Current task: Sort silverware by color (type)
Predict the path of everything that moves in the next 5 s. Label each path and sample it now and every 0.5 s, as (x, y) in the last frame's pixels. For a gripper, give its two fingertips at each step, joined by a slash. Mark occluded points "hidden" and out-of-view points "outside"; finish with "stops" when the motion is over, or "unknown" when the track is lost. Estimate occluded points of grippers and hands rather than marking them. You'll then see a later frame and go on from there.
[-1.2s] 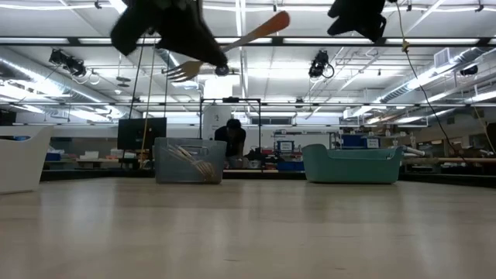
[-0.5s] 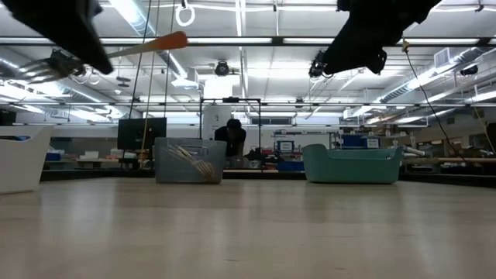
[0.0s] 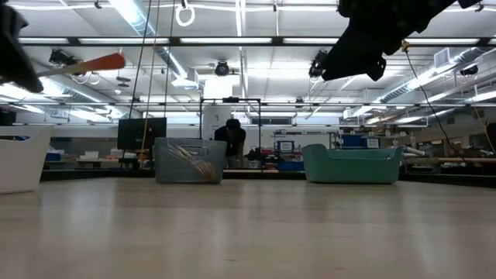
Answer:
fork with orange handle: (37, 74) (15, 83) (4, 94) hidden hidden hidden hidden hidden hidden hidden hidden
robot's left gripper: (41, 88)/(41, 88) outside outside outside outside (47, 74)/(44, 70) (121, 49)/(121, 48) (174, 2)/outside outside (170, 35)/(167, 33) (147, 45)/(144, 42)
robot's right gripper: (322, 67)/(323, 78) (320, 69)/(322, 79) (319, 70)/(322, 80) (319, 70)/(322, 80) (321, 69)/(322, 80) (326, 38)/(326, 47) (333, 21)/(331, 28) (337, 16)/(335, 22) (360, 23)/(358, 30) (380, 32)/(377, 38) (386, 51)/(382, 57)

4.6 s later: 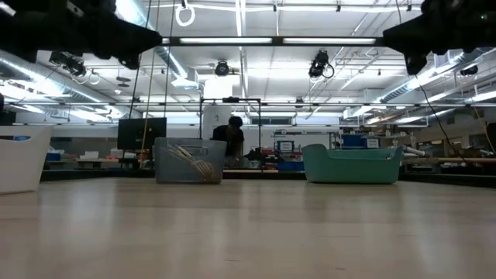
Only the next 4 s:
robot's left gripper: (164, 39)/(161, 36) (144, 46)/(141, 43) (134, 47)/(133, 46) (123, 56)/(121, 56) (123, 47)/(122, 46) stops
robot's right gripper: (382, 35)/(379, 41) (389, 54)/(386, 60) (382, 54)/(379, 61) (375, 68)/(374, 75) stops

